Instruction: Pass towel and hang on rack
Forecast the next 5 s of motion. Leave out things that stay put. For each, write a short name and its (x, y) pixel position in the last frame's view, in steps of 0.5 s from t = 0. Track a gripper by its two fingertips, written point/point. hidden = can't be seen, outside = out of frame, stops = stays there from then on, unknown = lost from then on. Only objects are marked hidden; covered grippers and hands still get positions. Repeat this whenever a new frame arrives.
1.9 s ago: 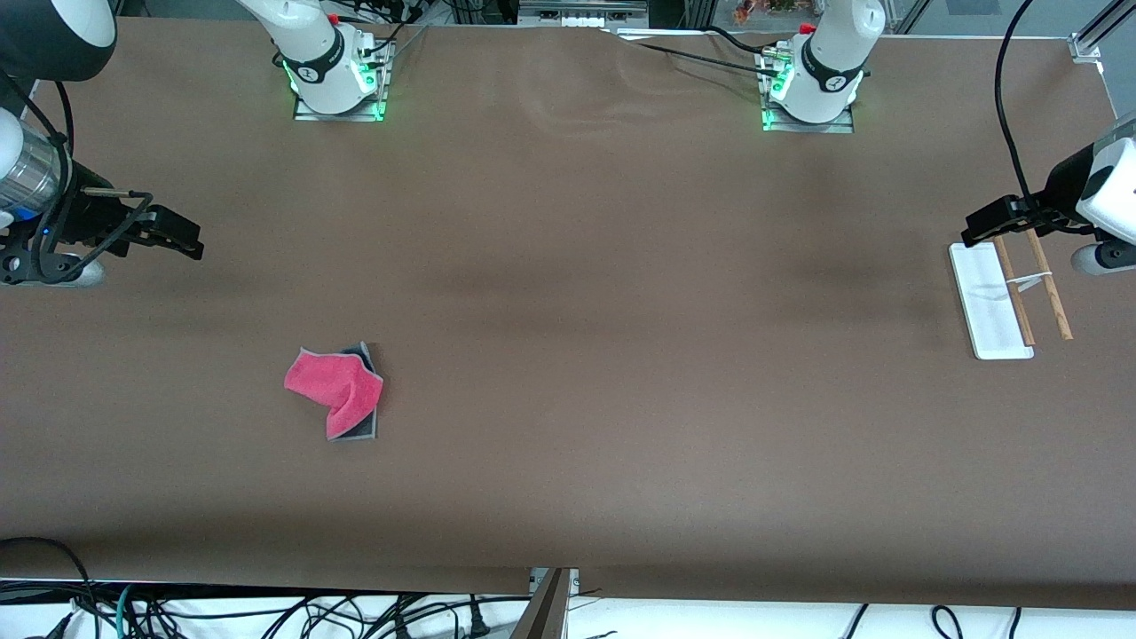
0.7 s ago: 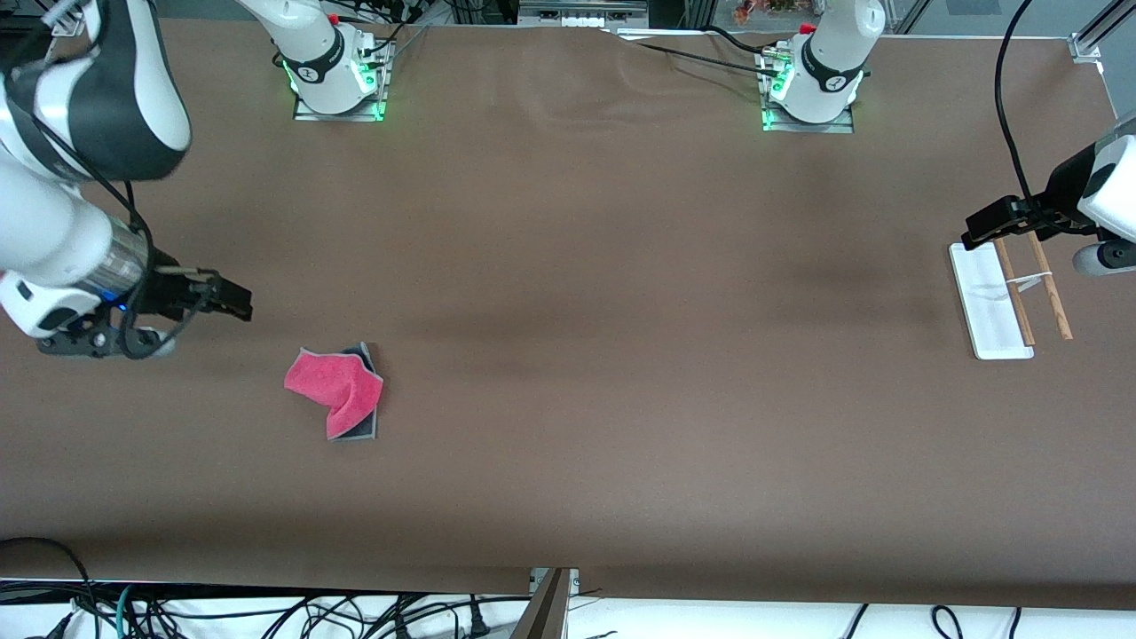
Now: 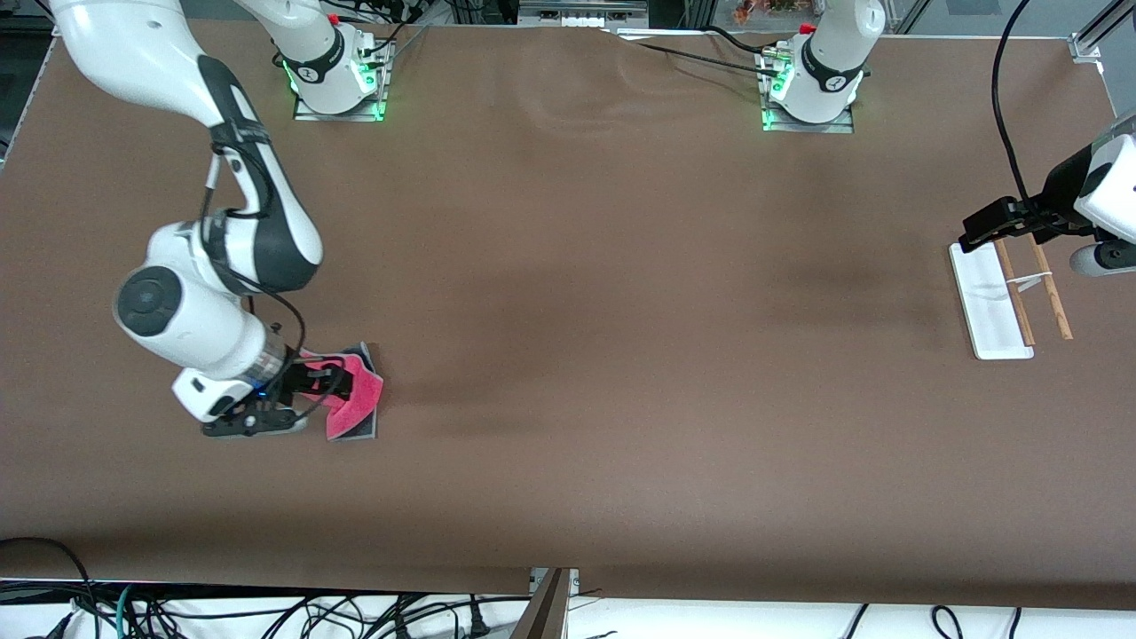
pink and grey towel: (339, 389) (339, 389) (339, 389) (346, 400) (353, 411) (379, 411) (467, 379) (554, 347) (627, 318) (644, 303) (656, 294)
robot's left gripper: (963, 245)/(1029, 236) (966, 246)/(1032, 237) (966, 246)/(1032, 237) (966, 246)/(1032, 237) (967, 246)/(1032, 237) (958, 250)/(1023, 242) (927, 269)/(988, 263) (886, 249)/(932, 264) (777, 277)/(805, 310) (698, 274)/(724, 315) (694, 290)/(720, 334)
robot's right gripper: (292, 399)/(345, 395) (332, 399)/(381, 393) (341, 397)/(386, 392) (364, 396)/(373, 395) (353, 406)/(353, 406) (367, 396)/(368, 396) (466, 361)/(468, 360) (586, 315)/(588, 315) (638, 294)/(639, 294) (665, 272)/(666, 272) (675, 262)/(676, 262)

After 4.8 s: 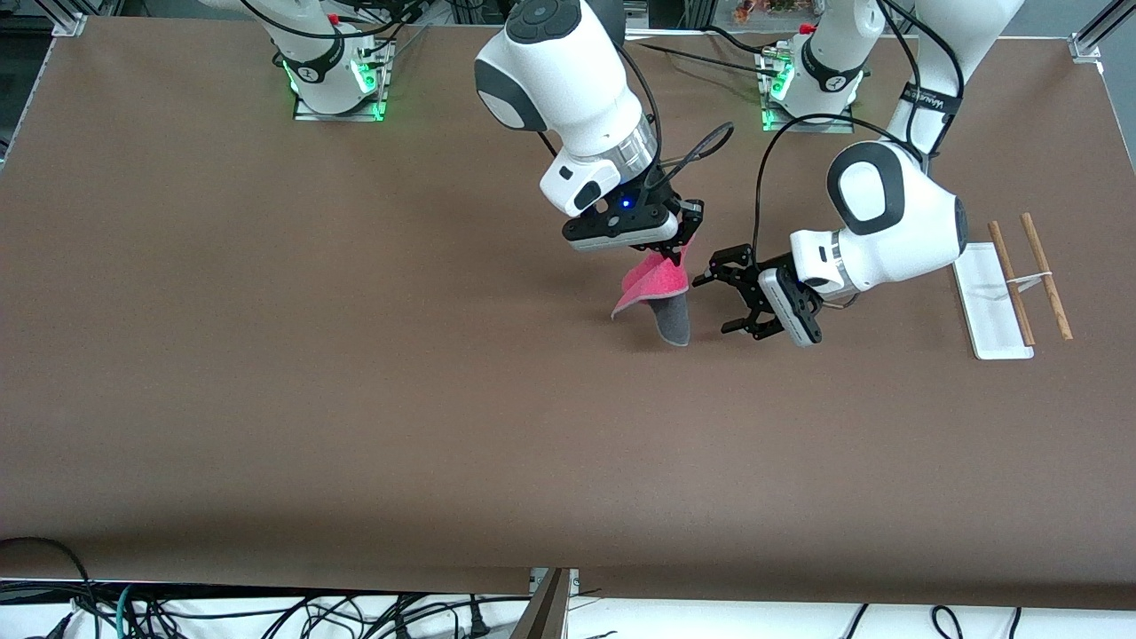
pink and grey towel: (655, 295) (656, 293) (658, 293) (659, 294) (674, 318) (726, 375) (811, 352) (918, 324) (988, 293) (1010, 286) (1030, 285)
robot's left gripper: (695, 284)/(722, 326) (686, 299)/(708, 346) (675, 315)/(694, 363) (670, 328)/(681, 360) (681, 349)/(681, 351) (742, 367)/(742, 368) (840, 339)/(840, 341) (947, 282)/(948, 283) (1029, 259)/(1030, 260) (1047, 258)/(1048, 259) (1084, 255)/(1085, 256)
robot's right gripper: (674, 262)/(675, 262) (675, 263)/(676, 262) (675, 263)/(676, 263) (675, 263)/(676, 263) (674, 264)/(676, 264) (618, 290)/(666, 286) (424, 359)/(488, 350) (218, 401)/(293, 393) (110, 362)/(186, 358) (92, 286)/(163, 285) (111, 257)/(184, 253)

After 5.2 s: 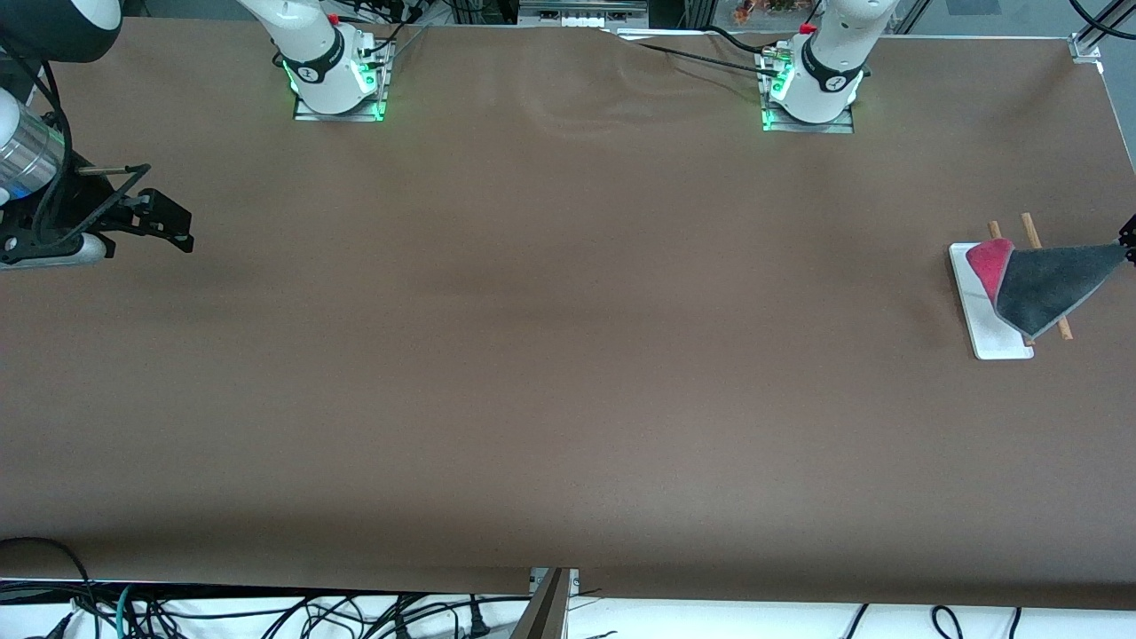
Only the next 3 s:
robot's left gripper: (1095, 256)/(1096, 258) (1091, 265)/(1092, 266) (1087, 270)/(1089, 273) (1092, 260)/(1110, 292) (1131, 284)/outside (1126, 288)/outside (1064, 294)/(1112, 336)

